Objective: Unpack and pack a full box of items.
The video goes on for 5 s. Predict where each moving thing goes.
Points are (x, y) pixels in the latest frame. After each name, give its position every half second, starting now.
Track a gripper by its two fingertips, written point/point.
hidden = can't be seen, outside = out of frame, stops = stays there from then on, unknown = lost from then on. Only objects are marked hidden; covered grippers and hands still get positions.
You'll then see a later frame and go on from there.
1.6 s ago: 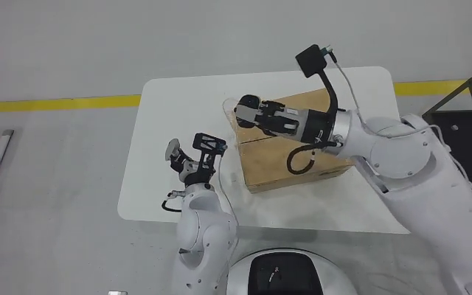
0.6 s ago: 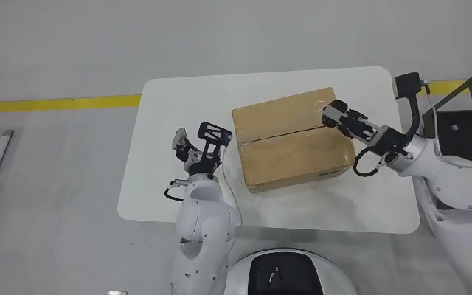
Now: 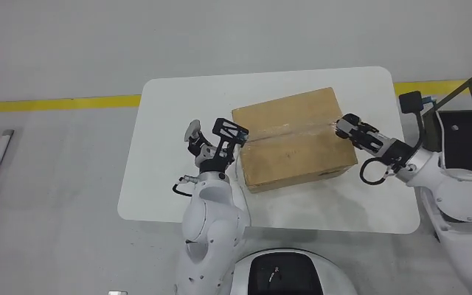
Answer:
robot's left gripper: (188, 123)/(234, 142) (208, 118)/(254, 142) (235, 109)/(262, 127) (258, 118)/(259, 118) (264, 120)/(265, 121) (265, 132)/(266, 132) (261, 134)/(261, 134) (256, 129)/(268, 138) (230, 114)/(274, 142) (190, 125)/(243, 143) (150, 150)/(206, 157)
robot's right gripper: (336, 122)/(336, 122) (342, 127)/(342, 127) (340, 128)/(341, 128) (342, 121)/(342, 121) (340, 123)/(340, 123) (341, 124)/(341, 124) (342, 124)/(342, 124) (367, 110)/(376, 110) (376, 100)/(376, 100) (358, 103)/(359, 103) (262, 141)/(263, 141)

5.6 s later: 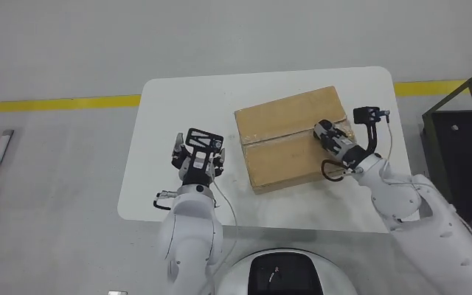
robot's right gripper: (315, 126)/(315, 126) (380, 113)/(381, 114) (319, 120)/(319, 120) (285, 132)/(286, 132) (332, 120)/(332, 120) (387, 111)/(387, 111) (378, 118)/(378, 118) (293, 117)/(293, 117) (285, 124)/(286, 124) (329, 117)/(329, 117) (354, 106)/(354, 106)

